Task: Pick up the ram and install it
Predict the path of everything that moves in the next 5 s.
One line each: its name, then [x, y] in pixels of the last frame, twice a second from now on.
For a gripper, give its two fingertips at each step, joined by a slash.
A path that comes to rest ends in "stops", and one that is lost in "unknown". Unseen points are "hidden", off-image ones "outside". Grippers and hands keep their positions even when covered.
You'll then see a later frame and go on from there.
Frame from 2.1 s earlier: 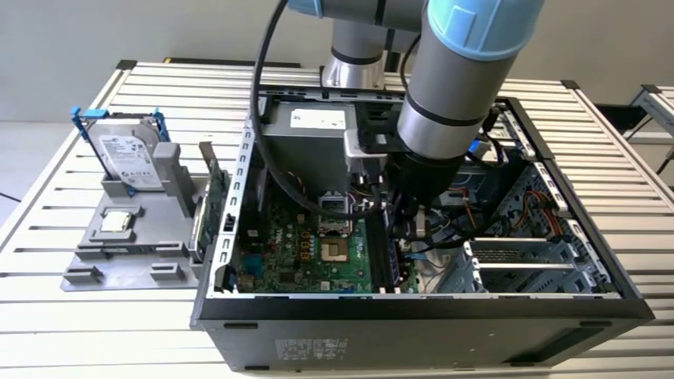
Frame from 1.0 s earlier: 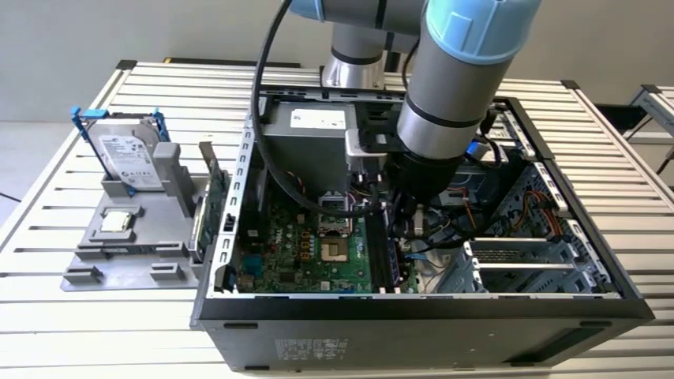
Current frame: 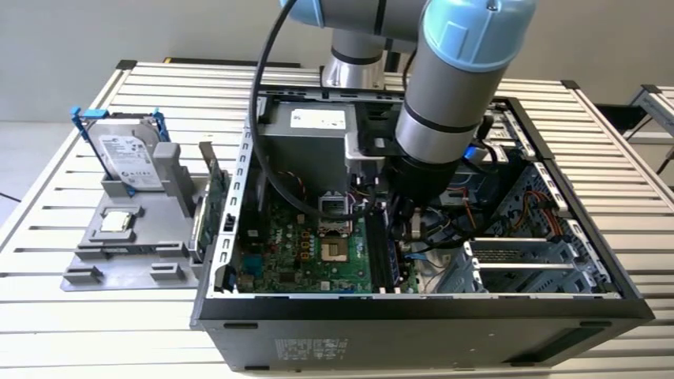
gripper: [394, 236]/[394, 236] [393, 238]/[393, 238] [393, 240]/[393, 240] [392, 240]/[392, 240] [392, 240]/[392, 240] [394, 237]/[394, 237] [396, 230]/[396, 230] [398, 225]/[398, 225] [400, 220]/[400, 220] [402, 214]/[402, 214] [403, 209]/[403, 209]

